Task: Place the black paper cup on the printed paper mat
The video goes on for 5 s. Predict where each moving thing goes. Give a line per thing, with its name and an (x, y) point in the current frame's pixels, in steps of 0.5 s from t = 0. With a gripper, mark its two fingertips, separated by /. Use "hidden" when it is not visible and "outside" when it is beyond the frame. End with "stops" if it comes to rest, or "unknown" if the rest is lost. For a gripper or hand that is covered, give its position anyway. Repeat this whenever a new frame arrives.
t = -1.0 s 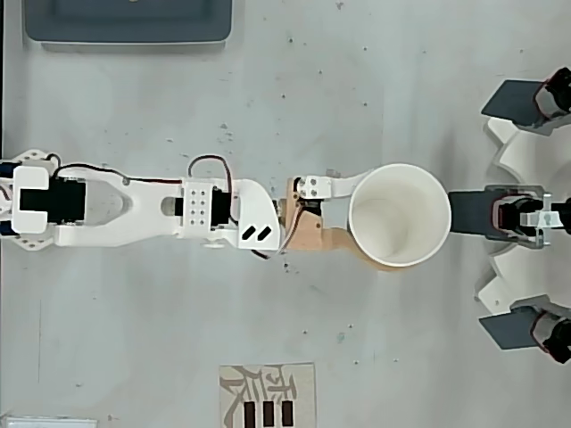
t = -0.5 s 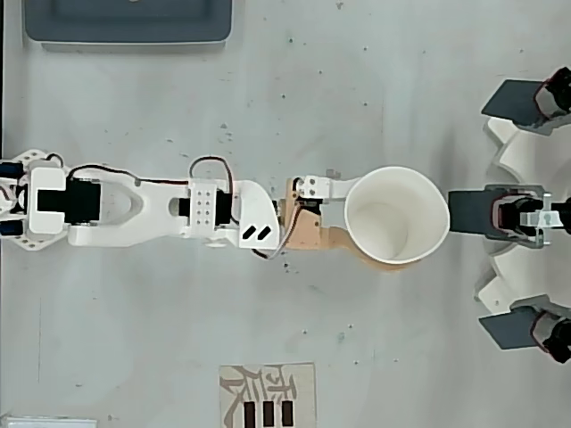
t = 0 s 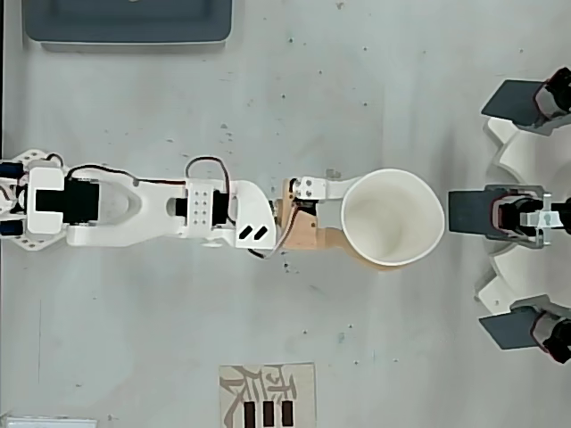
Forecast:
black paper cup with white interior: (390, 218) (369, 218) (324, 217) (287, 226) (252, 306) (239, 380) (241, 422) (250, 426) (260, 426) (263, 425) (263, 422)
gripper: (389, 224)/(389, 221) (370, 223)/(370, 220) (329, 222)/(329, 218) (296, 234)/(296, 231) (266, 313)/(268, 309) (245, 391)/(247, 388) outside outside outside outside outside

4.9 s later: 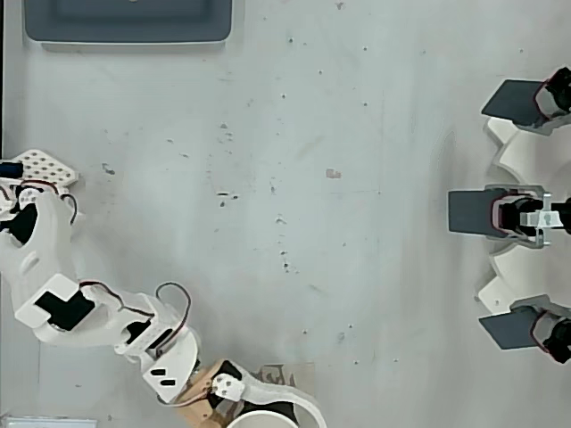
gripper: outside outside/(284, 422) outside/(263, 401) (184, 426)/(241, 375) (215, 373)/(245, 330) (258, 273)/(268, 234) (290, 237)/(293, 205) (331, 240)/(333, 220) (364, 243)/(365, 233) (388, 231)/(388, 227) (393, 231)/(394, 224)

